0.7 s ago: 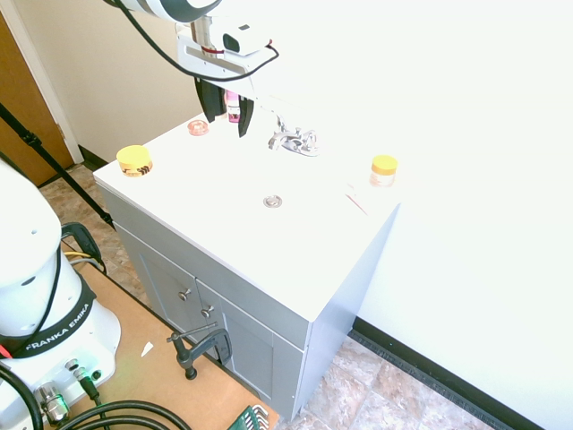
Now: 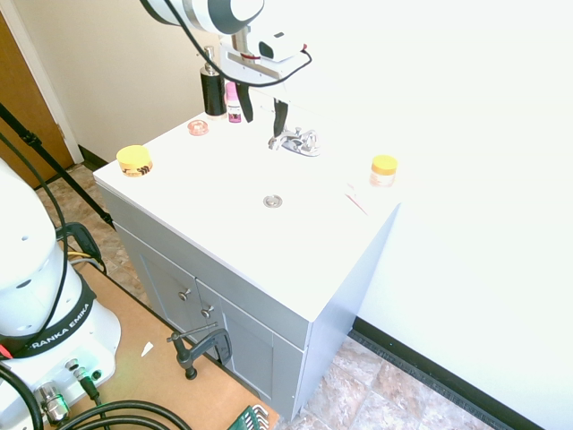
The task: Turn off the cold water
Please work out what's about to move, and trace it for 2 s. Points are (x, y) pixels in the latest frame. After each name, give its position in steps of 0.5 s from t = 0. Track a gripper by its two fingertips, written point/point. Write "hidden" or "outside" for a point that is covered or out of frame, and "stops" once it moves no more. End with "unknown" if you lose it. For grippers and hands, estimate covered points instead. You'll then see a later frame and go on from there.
gripper: (285, 123)/(261, 109) (321, 123)/(298, 112) (334, 137)/(311, 126) (339, 140)/(317, 129) (348, 136)/(326, 126)

